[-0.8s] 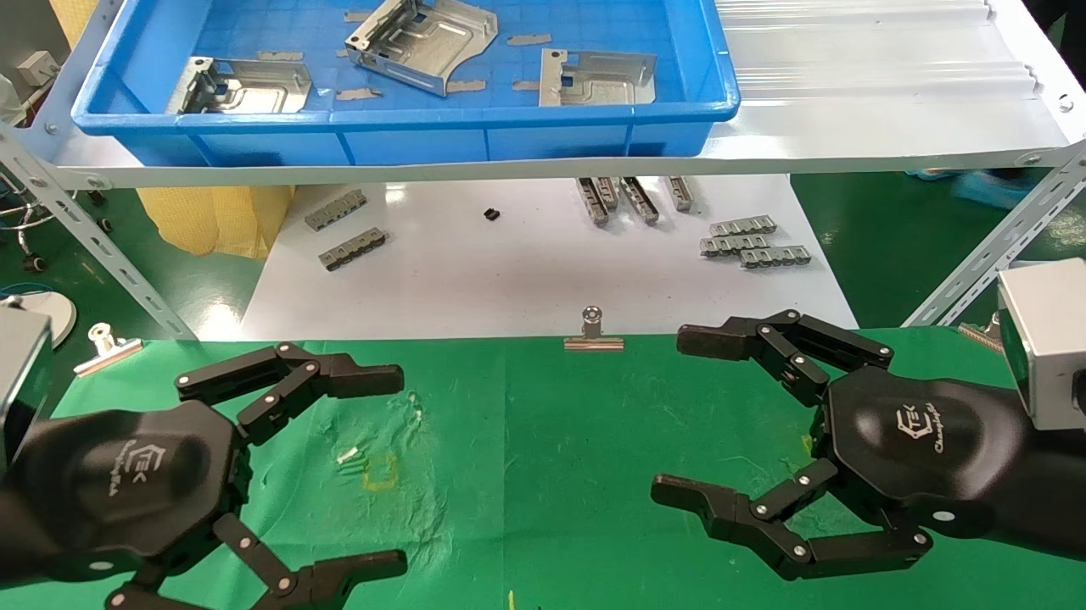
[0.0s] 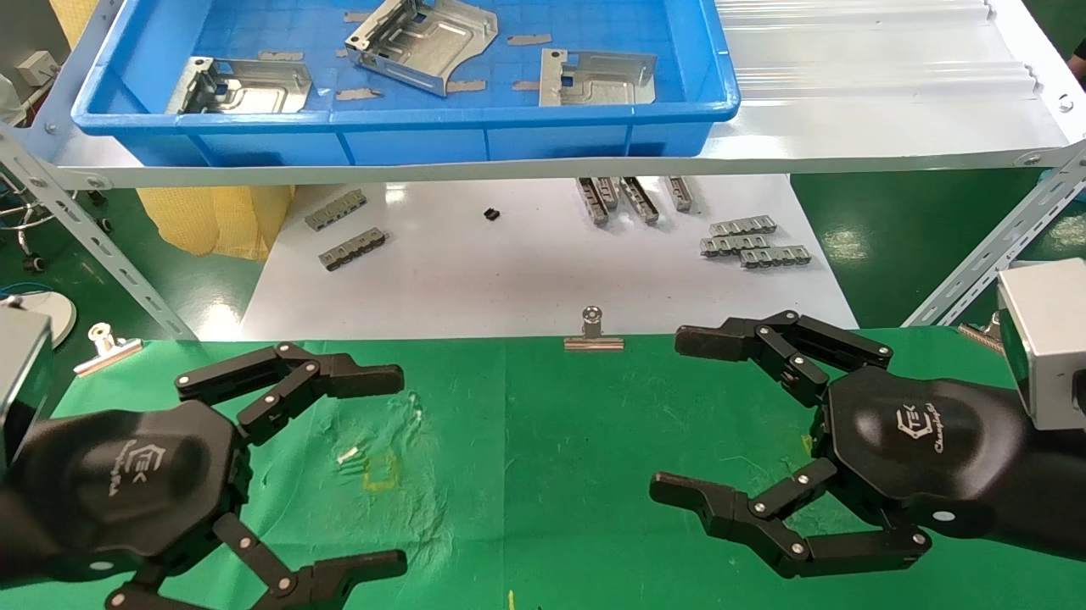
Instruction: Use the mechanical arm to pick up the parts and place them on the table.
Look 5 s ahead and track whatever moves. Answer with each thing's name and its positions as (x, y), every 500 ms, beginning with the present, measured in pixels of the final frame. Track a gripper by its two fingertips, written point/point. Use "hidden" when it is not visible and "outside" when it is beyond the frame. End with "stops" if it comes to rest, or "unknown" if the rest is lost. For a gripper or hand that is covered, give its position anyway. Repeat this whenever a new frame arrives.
stamped metal bracket: (424, 41) (424, 41) (424, 41) (424, 41) (424, 41) (424, 41) (424, 41) (424, 41) (437, 51) (452, 63) (425, 175)
robot's left gripper: (401, 539)/(397, 388) (401, 539)/(397, 388) (401, 538)/(397, 387) (413, 348)/(393, 219) outside outside (422, 12)/outside (411, 12)/outside outside outside (421, 82)/(417, 67)
robot's right gripper: (664, 481)/(677, 333) (653, 464)/(666, 343) (641, 428)/(649, 366) (639, 403)/(641, 388) (639, 399)/(640, 392) (639, 399)/(640, 392) (639, 403)/(641, 388) (641, 428)/(648, 367) (653, 463)/(666, 343) (663, 481)/(676, 333) (664, 483)/(678, 333)

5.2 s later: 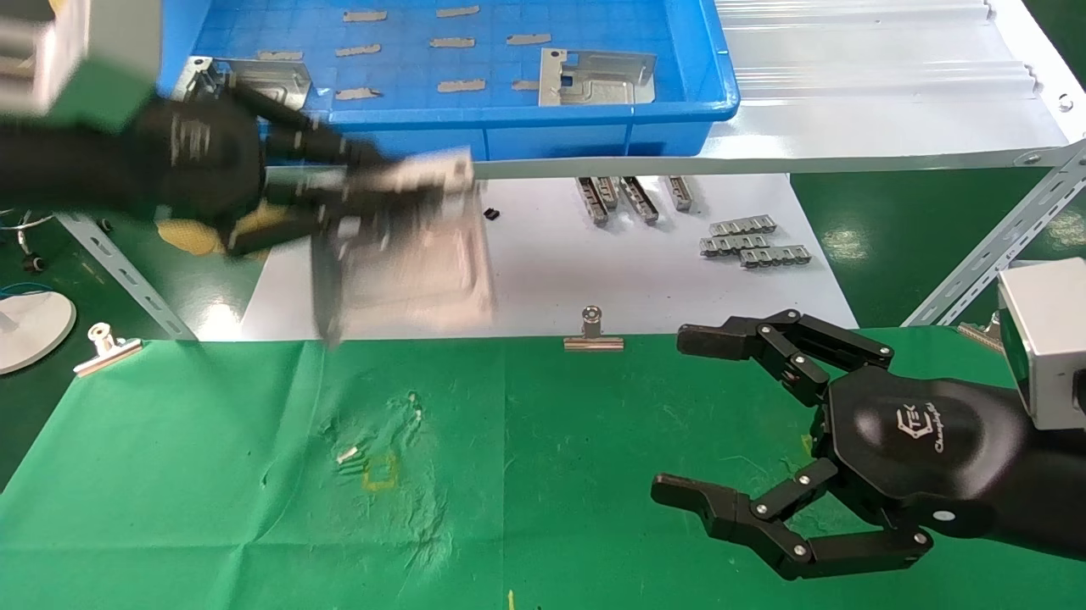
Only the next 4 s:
stamped metal bracket: (402, 246) (367, 427) (370, 461) (378, 452) stops
robot's left gripper: (404, 179)/(402, 164) (388, 371)/(389, 359) (390, 412)/(390, 401) (410, 411)/(410, 390) (414, 391)/(400, 350) (416, 397)/(395, 334) (415, 394)/(393, 319) (410, 408)/(390, 318) (403, 470)/(392, 348)

